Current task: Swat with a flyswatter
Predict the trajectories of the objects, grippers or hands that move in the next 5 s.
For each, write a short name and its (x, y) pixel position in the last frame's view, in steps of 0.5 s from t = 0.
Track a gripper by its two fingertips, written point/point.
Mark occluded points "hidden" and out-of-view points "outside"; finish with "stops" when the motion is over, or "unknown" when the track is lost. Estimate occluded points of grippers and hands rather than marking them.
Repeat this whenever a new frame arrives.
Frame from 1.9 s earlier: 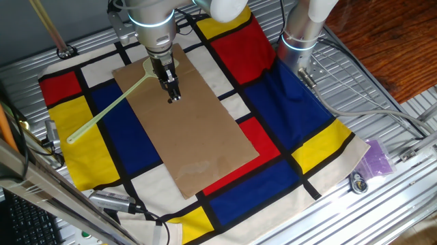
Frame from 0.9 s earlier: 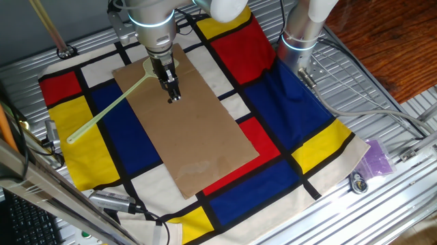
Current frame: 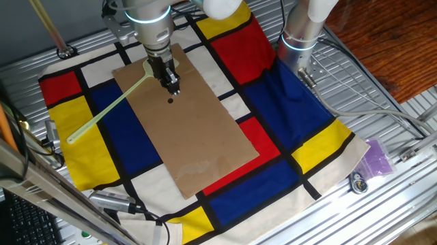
gripper: (175, 95)/(163, 83) (168, 91)/(166, 89) (152, 90)/(152, 90) (135, 88)/(135, 88) (135, 87)/(135, 87) (133, 87)/(133, 87) (133, 87)/(133, 87) (133, 87)/(133, 87) (131, 86)/(131, 86) (117, 86)/(117, 86) (117, 95)/(113, 93)

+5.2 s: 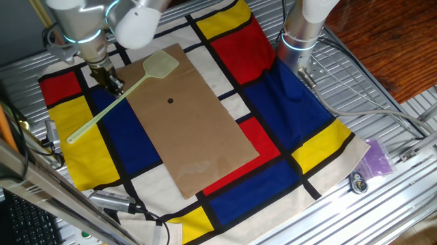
pale green flyswatter: (128, 92) (128, 92) (127, 92) (126, 92) (125, 92) (123, 90) (121, 86) (120, 85) (120, 88) (120, 92) (121, 95)
gripper: (119, 97)/(114, 95) (120, 100)/(114, 97) (122, 102)/(114, 98) (122, 103)/(115, 99) (119, 101)/(118, 100) (115, 98)/(114, 97) (110, 95)/(109, 93) (107, 95)/(106, 93) (106, 97)/(105, 95) (106, 99)/(106, 97) (107, 102)/(107, 100)

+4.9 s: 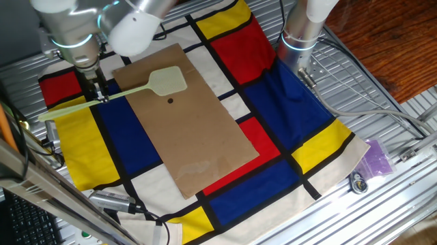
pale green flyswatter: (121, 94) (121, 99) (120, 101) (120, 102) (119, 102) (117, 100) (116, 101) (114, 102) stops
gripper: (107, 101)/(107, 99) (109, 105)/(108, 103) (108, 106)/(108, 104) (108, 107)/(108, 105) (108, 107)/(107, 105) (104, 105)/(104, 103) (101, 107)/(101, 105) stops

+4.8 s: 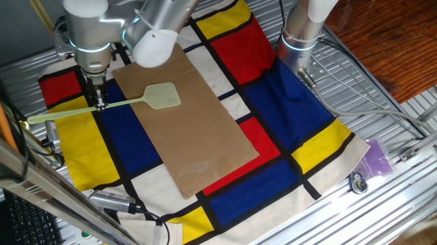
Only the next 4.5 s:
gripper: (101, 109)/(101, 107) (102, 109)/(101, 107) (102, 109)/(101, 107) (102, 110)/(101, 106) (102, 108)/(101, 104) (106, 100)/(106, 100) (132, 85)/(132, 85) (139, 79)/(139, 79) stops

